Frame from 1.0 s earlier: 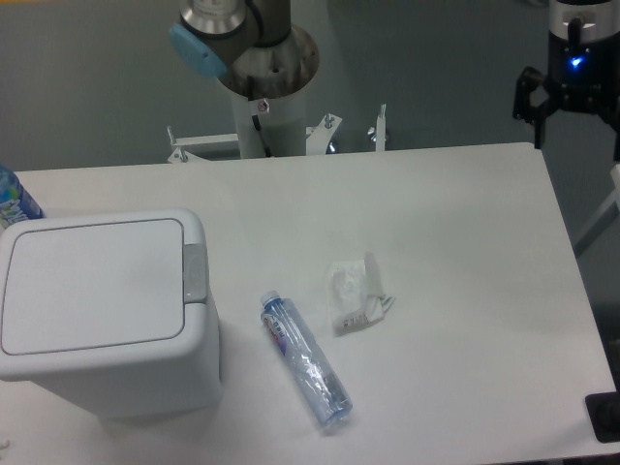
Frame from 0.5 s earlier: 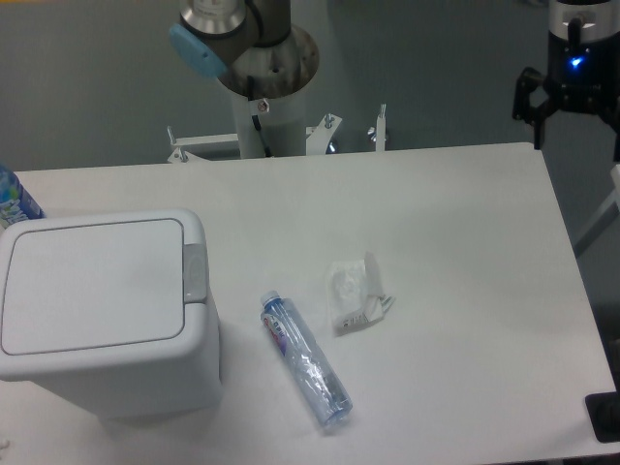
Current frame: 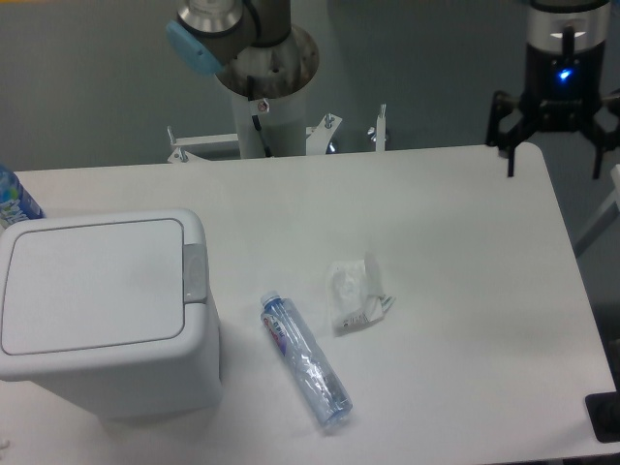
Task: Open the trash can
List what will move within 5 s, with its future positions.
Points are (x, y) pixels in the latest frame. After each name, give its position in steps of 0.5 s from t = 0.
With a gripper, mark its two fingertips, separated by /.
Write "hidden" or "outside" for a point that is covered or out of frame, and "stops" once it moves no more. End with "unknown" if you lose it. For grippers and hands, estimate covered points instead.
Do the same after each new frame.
white trash can lid: (94, 286) (94, 286) (94, 286) (94, 286) (94, 286) (94, 286) (94, 286) (94, 286) (94, 286) (94, 286) (75, 281)
gripper: (594, 173)/(515, 173) (508, 219)/(429, 227) (416, 249)/(342, 255) (334, 272)/(260, 271) (297, 277)/(223, 273) (276, 279)/(204, 275) (273, 280)/(200, 276) stops

